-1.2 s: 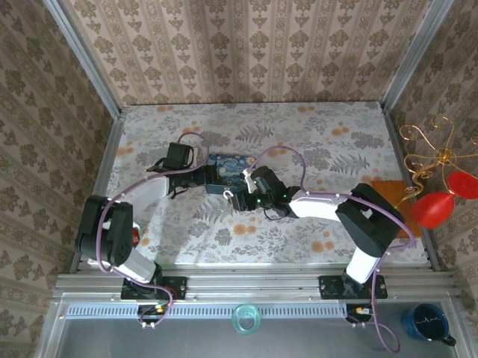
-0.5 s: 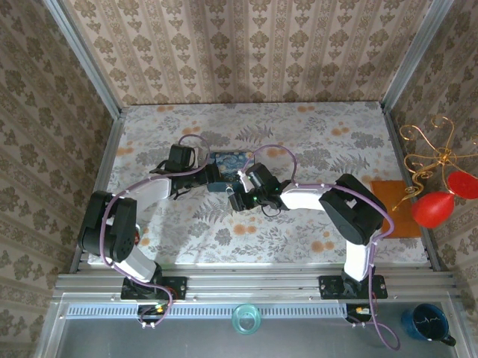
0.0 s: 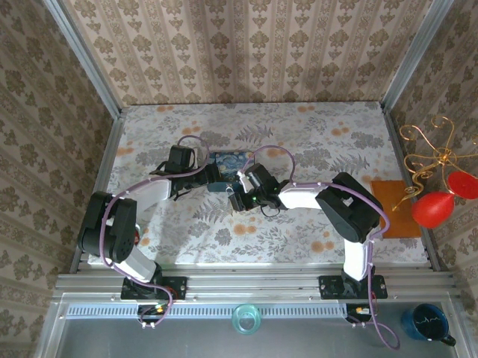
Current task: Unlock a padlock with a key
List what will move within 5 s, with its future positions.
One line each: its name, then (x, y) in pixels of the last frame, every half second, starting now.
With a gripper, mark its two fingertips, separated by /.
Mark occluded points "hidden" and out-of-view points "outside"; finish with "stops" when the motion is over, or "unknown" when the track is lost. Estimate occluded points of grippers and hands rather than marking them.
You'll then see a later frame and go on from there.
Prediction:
small black padlock: (232, 193) (232, 193) (236, 194) (242, 193) (245, 190) (245, 184) (252, 181) (262, 181) (268, 184) (272, 190) (274, 195)
robot's left gripper: (204, 177)/(218, 173) (204, 177)/(218, 173) (206, 179)/(219, 175) (214, 186)/(227, 181) (219, 189)/(232, 184) (223, 191)/(236, 186) (224, 191)/(237, 187) (221, 190)/(235, 186) (196, 181)/(212, 177) (165, 192)/(182, 185) (155, 195)/(172, 187)
robot's right gripper: (233, 201)/(240, 197) (234, 198)/(238, 197) (238, 198)/(240, 198) (241, 197)/(243, 197) (247, 193)/(248, 194) (248, 186)/(250, 187) (250, 180)/(252, 181) (263, 182)/(265, 183) (269, 185)/(271, 185) (273, 193)/(275, 194) (278, 200)/(280, 200)

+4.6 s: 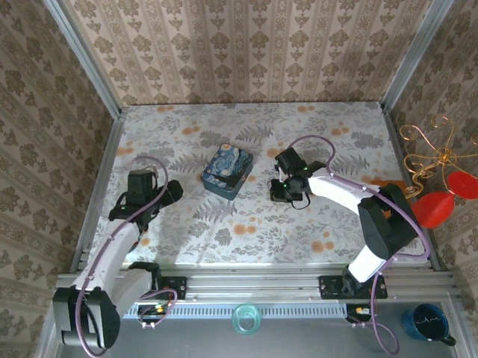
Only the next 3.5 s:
small black padlock: (273, 191) (275, 196) (276, 201) (271, 209) stops
robot's left gripper: (160, 193)/(177, 186) (155, 196)/(172, 188) (156, 199)/(174, 192) (152, 186)/(174, 177) (140, 163)/(167, 157) (146, 172)/(172, 172) (144, 168)/(170, 167) (144, 168)/(170, 167)
robot's right gripper: (274, 195)/(277, 195) (279, 201)/(281, 201) (279, 205)/(285, 205) (276, 189)/(301, 185) (295, 165)/(322, 156) (314, 164)/(341, 159) (323, 166)/(349, 166) (321, 163)/(347, 162)

